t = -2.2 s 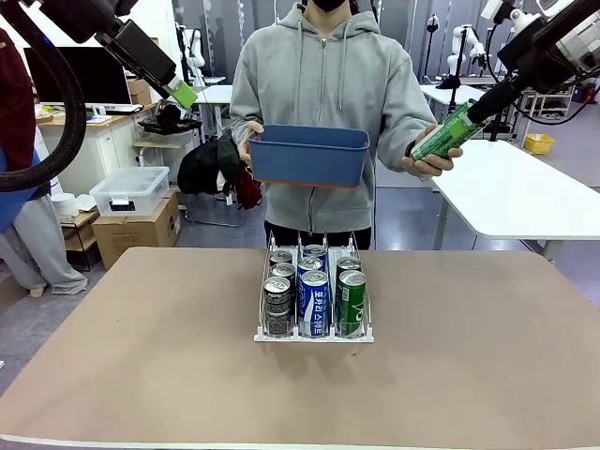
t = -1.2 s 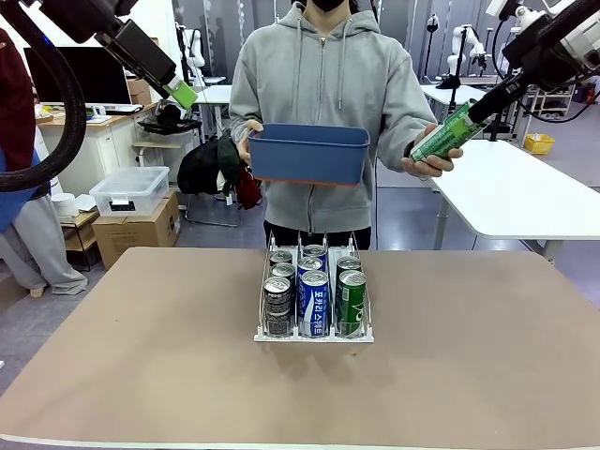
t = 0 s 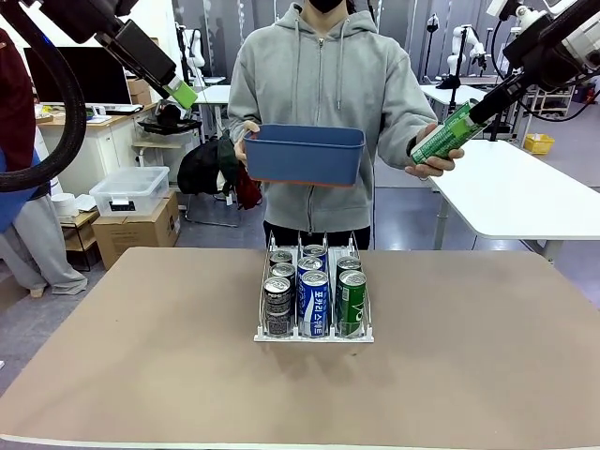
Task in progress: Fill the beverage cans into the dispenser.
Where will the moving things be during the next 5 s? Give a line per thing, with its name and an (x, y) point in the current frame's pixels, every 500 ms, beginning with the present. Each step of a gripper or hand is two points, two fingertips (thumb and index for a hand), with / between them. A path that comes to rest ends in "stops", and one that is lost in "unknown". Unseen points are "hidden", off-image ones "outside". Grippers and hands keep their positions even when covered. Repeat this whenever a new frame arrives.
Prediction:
green beverage can: (447, 135) (447, 136) (447, 137) (447, 144) (453, 198) (444, 222) (436, 246) (426, 260) (404, 274) (390, 284) (379, 292)
blue plastic bin: (305, 155) (297, 155) (296, 156) (322, 155) (334, 159) stops
hand on the left: (258, 130)/(248, 160) (250, 132)/(242, 163) (248, 132)/(240, 164) (274, 130)/(266, 161) (285, 136)/(279, 166) stops
hand on the right: (436, 124)/(463, 151) (445, 110)/(477, 160) (442, 128)/(482, 179) (371, 135)/(378, 171) (383, 141)/(388, 174) (381, 141)/(385, 176) stops
robot's right gripper: (466, 126)/(456, 132) (466, 126)/(456, 133) (466, 126)/(456, 133) (465, 135)/(455, 140) (470, 186)/(449, 190) (448, 235)/(428, 240) (449, 236)/(429, 241) (443, 245)/(422, 251) (419, 259)/(396, 267) (393, 275)/(369, 282) (386, 279)/(362, 285)

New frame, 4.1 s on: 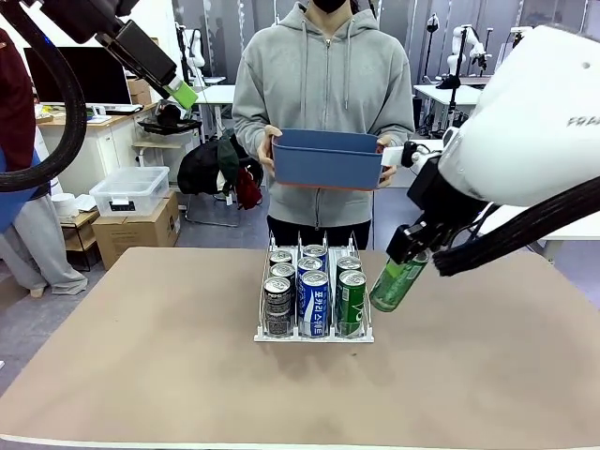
green beverage can: (398, 278) (388, 285) (377, 293) (369, 296) (364, 295) (359, 294) (356, 298) (354, 303) stops
green beverage can: (351, 303) (351, 303) (351, 303) (351, 299) (351, 293) (351, 287) stops
green beverage can: (348, 287) (348, 287) (348, 287) (347, 284) (346, 278) stops
robot's right gripper: (412, 263)/(389, 271) (390, 277)/(365, 283) (387, 279)/(362, 285) (381, 285)/(357, 291) (378, 280)/(354, 285) (373, 277)/(350, 282) (369, 287)/(347, 292) (375, 283)/(342, 291) (380, 266)/(343, 275) (383, 260)/(345, 268) (382, 262)/(344, 270)

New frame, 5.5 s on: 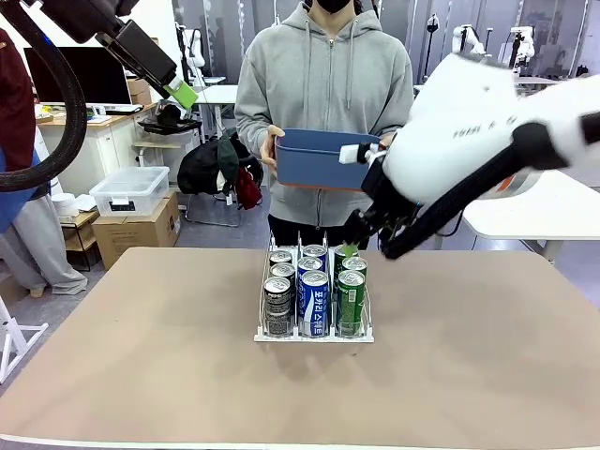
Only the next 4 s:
robot's right gripper: (382, 240)/(346, 250) (425, 187)/(392, 194) (452, 122)/(422, 124) (465, 83)/(434, 82) stops

